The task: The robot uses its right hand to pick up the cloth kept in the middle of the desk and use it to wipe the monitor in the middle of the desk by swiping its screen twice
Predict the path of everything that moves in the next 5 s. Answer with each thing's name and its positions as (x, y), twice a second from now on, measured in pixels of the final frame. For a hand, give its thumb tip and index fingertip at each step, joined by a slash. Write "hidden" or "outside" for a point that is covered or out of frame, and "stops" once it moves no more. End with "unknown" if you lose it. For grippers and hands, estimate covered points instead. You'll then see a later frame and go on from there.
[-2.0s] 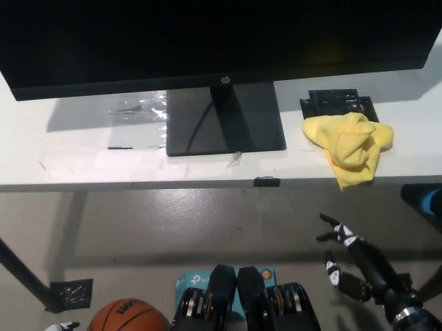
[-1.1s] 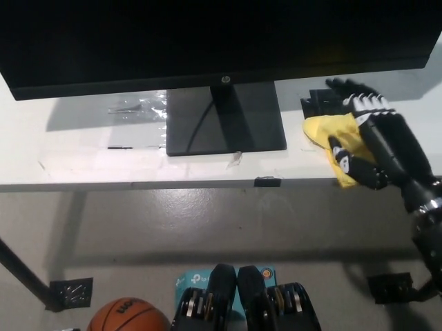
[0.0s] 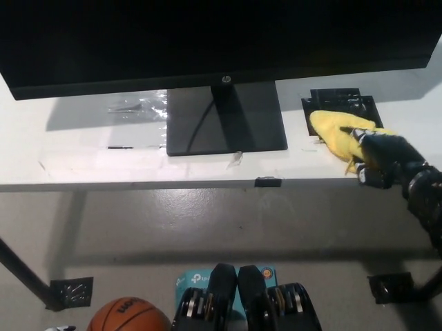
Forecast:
yellow cloth: (353, 140) (359, 151) (353, 152) (411, 120) hidden (414, 26) (369, 7) (282, 0) (221, 6) (253, 0) (396, 6)
black HP monitor: (220, 50) (220, 50) (220, 50) (220, 50) (220, 50) (220, 50) (207, 50) (209, 50) (210, 50) (218, 49) (210, 50)
right robot hand: (354, 159)/(340, 129) (355, 150)/(349, 131) (356, 146)/(359, 130) (427, 116)/(430, 101) outside (434, 20)/(441, 0) (366, 0)/(383, 0) (282, 0)/(297, 0) (209, 0)/(221, 0) (243, 0)/(256, 0) (391, 0)/(404, 0)

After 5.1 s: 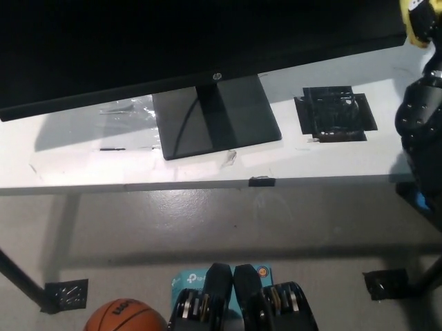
yellow cloth: (424, 7) (403, 11) (353, 4) (261, 12) (156, 32) (237, 48) (346, 100) (381, 93) (375, 131) stops
right robot hand: (421, 0)/(434, 0) (400, 1)/(412, 0) (349, 0)/(363, 0) (258, 4)/(272, 0) (152, 10)/(164, 0) (238, 45)/(247, 19) (348, 101)/(352, 77) (381, 103)/(390, 63) (352, 121)/(358, 75) (350, 155)/(363, 120) (347, 229)/(347, 212)

